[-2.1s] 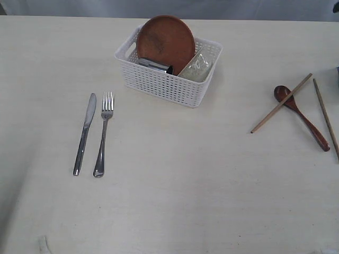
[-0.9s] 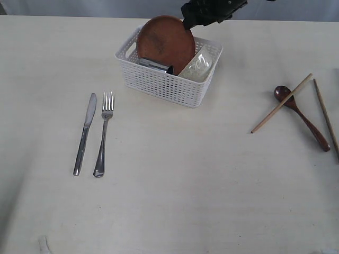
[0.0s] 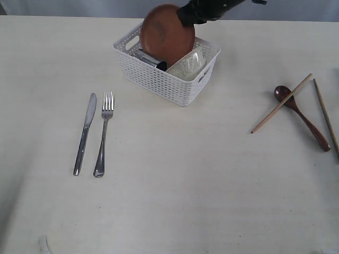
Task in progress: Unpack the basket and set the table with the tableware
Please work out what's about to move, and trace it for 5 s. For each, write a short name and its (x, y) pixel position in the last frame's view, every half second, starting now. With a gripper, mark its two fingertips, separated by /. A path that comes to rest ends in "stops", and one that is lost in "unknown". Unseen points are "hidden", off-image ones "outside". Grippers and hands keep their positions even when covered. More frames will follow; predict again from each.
brown wooden plate: (167, 36) (223, 30) (269, 31) (265, 51) (268, 60) stops
pale ceramic bowl: (186, 69) (186, 69) (186, 69) (186, 69) (186, 69) (186, 69) (186, 69) (186, 70) (186, 74) (181, 38) (176, 2)
robot's right gripper: (182, 21)/(187, 20) outside (292, 26)/(296, 29) (288, 47)/(294, 51) (294, 3)/(308, 13) outside/(242, 6) (181, 25)/(199, 27) (194, 46)/(213, 46) (187, 61)/(205, 64) (196, 66)/(198, 66) outside

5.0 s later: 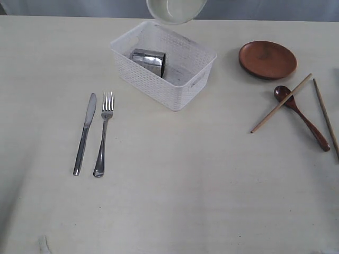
white plastic basket: (163, 65) (163, 65) (163, 65) (163, 65) (163, 65) (163, 65) (163, 65) (163, 65) (163, 65) (159, 62) (188, 54)
pale ceramic bowl: (176, 2) (155, 10) (152, 42) (153, 80) (154, 117) (155, 125) stops
steel cup: (148, 62) (151, 57) (151, 56) (151, 56) (151, 56) (151, 56) (151, 56) (151, 56) (151, 56) (144, 54) (192, 35)
robot's right gripper: outside outside (179, 99)/(181, 99) (184, 129)/(186, 129) (176, 119)/(182, 119) (183, 93)/(200, 94) (159, 25)/(168, 28) (147, 45)/(162, 51) (158, 52)/(172, 56) (146, 43)/(151, 45) (181, 33)/(183, 33)

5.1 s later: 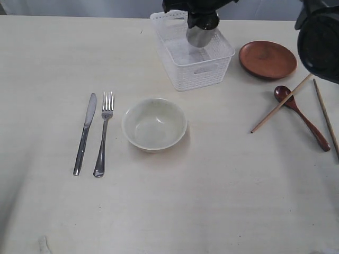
white plastic basket: (193, 52) (160, 54) (151, 55) (165, 49) (185, 39) stops
steel cup: (202, 31) (136, 28) (114, 40) (127, 41) (138, 38) (108, 51) (108, 58) (108, 65) (106, 68) stops
robot's right gripper: (189, 24)/(191, 24) (116, 29)/(118, 28) (86, 18)/(88, 17) (123, 45)/(125, 43) (120, 39)/(122, 37) (98, 62)/(100, 61) (93, 62)/(95, 61) (95, 70)/(97, 69) (92, 75)/(94, 74) (89, 81)/(101, 71) (91, 68)/(103, 58)

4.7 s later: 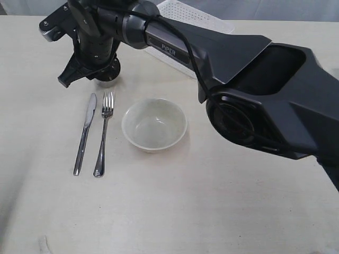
robot's right gripper: (86, 77)/(99, 67) (91, 67)/(103, 58) (75, 30)/(89, 20) (120, 6)/(120, 6) (250, 15)/(250, 15) (292, 37)/(292, 37) outside outside outside outside outside

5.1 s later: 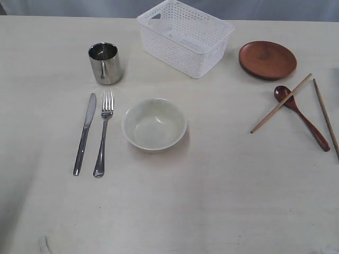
blue chip bag: hidden hidden hidden (338, 67) (323, 49) (284, 43) (268, 48) stops
robot's right gripper: outside outside outside outside outside (292, 23)/(292, 23) (291, 42)/(293, 46) (309, 18)/(314, 33) (330, 47)/(338, 60) (333, 4)/outside outside

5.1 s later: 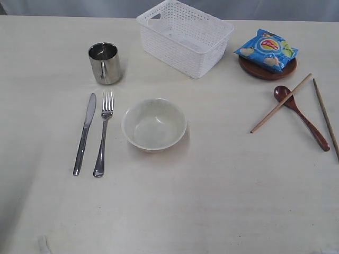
dark wooden spoon: (301, 117) (301, 117) (301, 117) (301, 117) (301, 117) (299, 116) hidden hidden (293, 87) (241, 94) (173, 104)
wooden chopstick: (281, 103) (281, 103) (281, 103) (281, 103) (281, 104) (280, 103) (268, 104) (253, 106) (239, 103) (234, 100) (234, 101)
robot's right gripper: outside (324, 82)/(324, 82) (313, 104)/(315, 104) (290, 114)/(301, 113) (295, 115)/(306, 113) (296, 120)/(300, 119) (297, 114)/(301, 113) (334, 97)/(338, 95) (328, 91)/(333, 89) (207, 82)/(211, 80) (172, 118)/(176, 116)

